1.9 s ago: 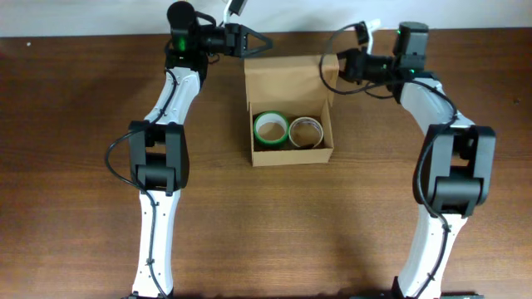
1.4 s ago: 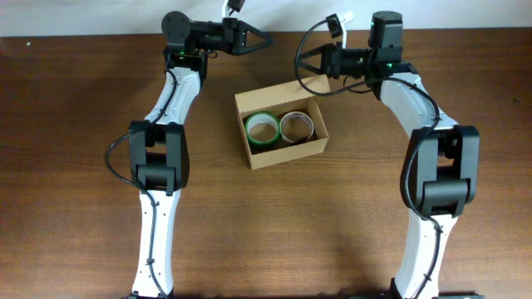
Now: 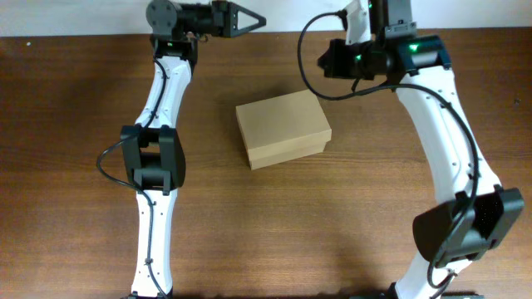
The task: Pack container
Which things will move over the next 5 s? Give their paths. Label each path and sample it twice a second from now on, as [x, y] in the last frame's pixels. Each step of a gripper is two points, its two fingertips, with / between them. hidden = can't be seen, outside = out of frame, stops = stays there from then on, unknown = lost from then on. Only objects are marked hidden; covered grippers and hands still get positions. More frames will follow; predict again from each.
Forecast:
robot's left gripper: [264, 22]/[264, 22] outside outside outside outside outside [180, 25]/outside [178, 56]/[210, 51] [252, 91]/[265, 93] [255, 122]/[266, 124] [251, 131]/[261, 133]
robot's right gripper: [320, 62]/[320, 62] [396, 40]/[396, 40] [370, 62]/[370, 62] [333, 82]/[333, 82] [333, 83]/[333, 83] [333, 83]/[333, 83] [333, 82]/[333, 82] [326, 96]/[326, 96] [327, 120]/[327, 120] [327, 125]/[327, 125] [324, 132]/[324, 132]

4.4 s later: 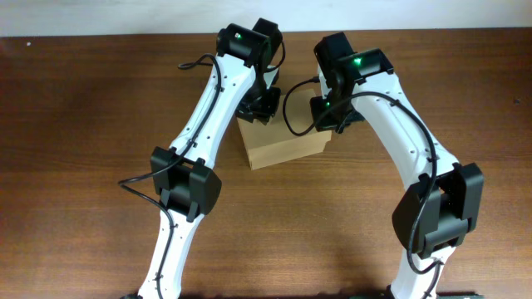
cardboard box with hinged lid: [283, 129] [284, 130] [282, 130] [281, 130] [281, 130] [275, 130] [255, 130] stops
robot's left gripper: [255, 120]/[266, 122] [251, 131]/[262, 133] [234, 109]/[251, 111] [113, 55]/[153, 46] [89, 57]/[129, 45] [89, 56]/[129, 44] [88, 57]/[130, 45] [61, 21]/[112, 6] [59, 17]/[113, 10] stops
robot's right gripper: [328, 125]/[328, 125] [324, 132]/[324, 132] [324, 111]/[324, 111] [395, 66]/[395, 66] [367, 125]/[367, 125] [319, 142]/[319, 142] [317, 132]/[317, 132] [397, 104]/[397, 104] [433, 34]/[474, 38] [408, 54]/[448, 60] [405, 57]/[444, 63]

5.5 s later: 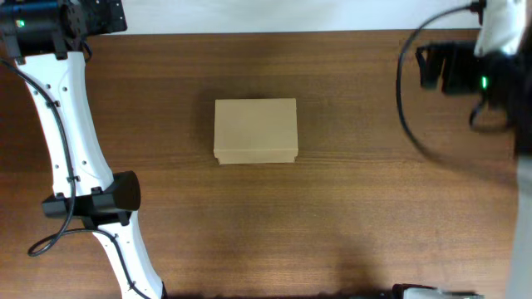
robot's left gripper: [60, 17]/[114, 11] [60, 18]/[113, 11] [60, 18]/[113, 11] [60, 18]/[113, 12] [60, 18]/[113, 12] [60, 18]/[113, 12] [97, 19]/[151, 18] outside [66, 12]/[144, 9] [79, 137]/[139, 128] [117, 153]/[173, 157]
robot's right gripper: [419, 52]/[476, 47] [414, 127]/[473, 124] [403, 180]/[457, 179] [384, 191]/[431, 190] [377, 197]/[421, 195] stops

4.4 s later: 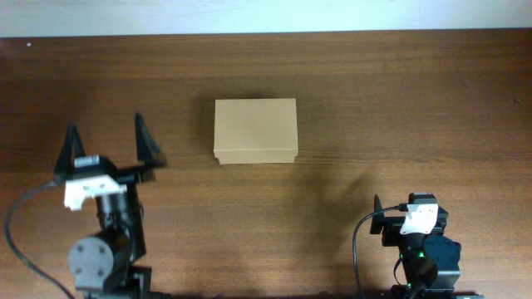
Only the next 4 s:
robot's left gripper: [75, 125]/[136, 114] [114, 153]/[169, 155] [129, 169]/[181, 175] [129, 177]/[177, 177] [137, 186]/[182, 185] stops

